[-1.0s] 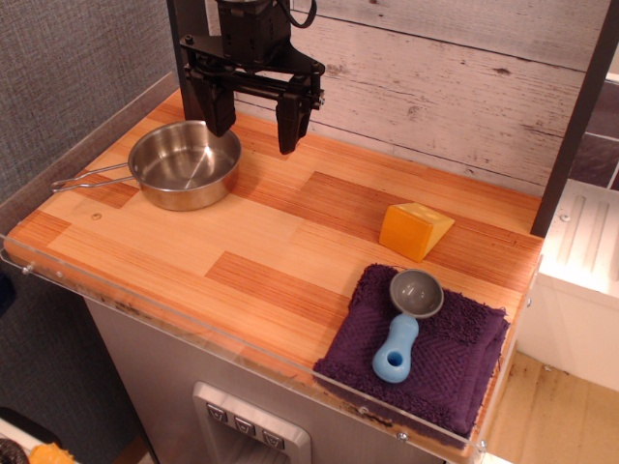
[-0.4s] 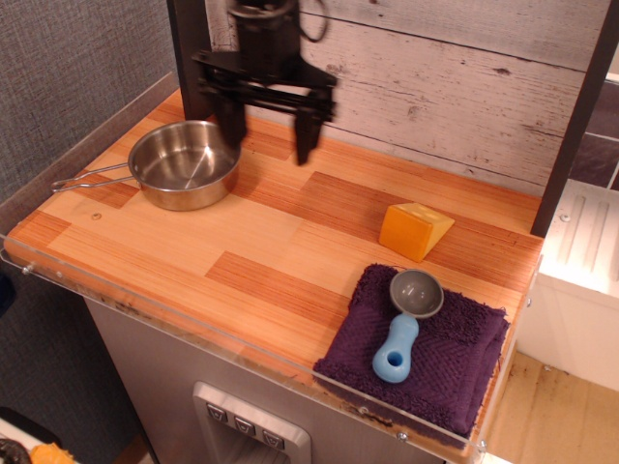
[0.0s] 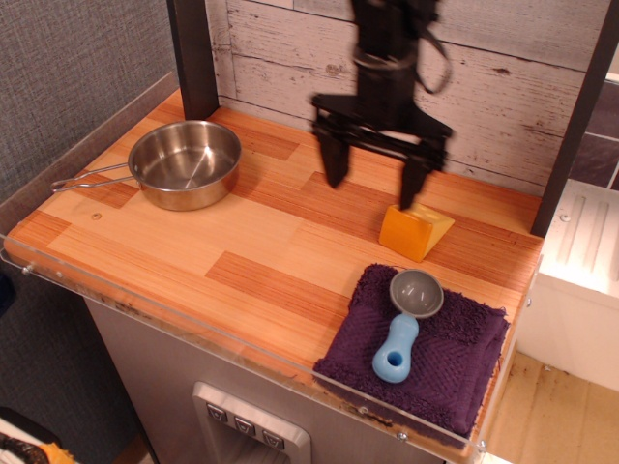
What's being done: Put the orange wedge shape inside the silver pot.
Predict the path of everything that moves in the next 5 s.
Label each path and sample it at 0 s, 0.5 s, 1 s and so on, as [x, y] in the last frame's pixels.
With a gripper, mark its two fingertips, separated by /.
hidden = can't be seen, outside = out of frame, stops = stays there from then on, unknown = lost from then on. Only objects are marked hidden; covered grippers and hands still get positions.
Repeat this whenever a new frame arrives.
orange cheese wedge: [414, 230] [409, 227] [400, 219] [346, 147] [218, 119] [192, 125] [165, 130] [177, 153] [181, 168] stops
black robot gripper: [335, 186]/[405, 208] [362, 216]/[426, 242] [359, 230]/[413, 255] [304, 162]/[363, 180] [176, 136]/[236, 151] [150, 139]/[204, 154] [124, 142]/[172, 158] [134, 148]/[186, 164] [153, 148]/[207, 168] [211, 138]/[268, 161] [231, 154]/[289, 181]

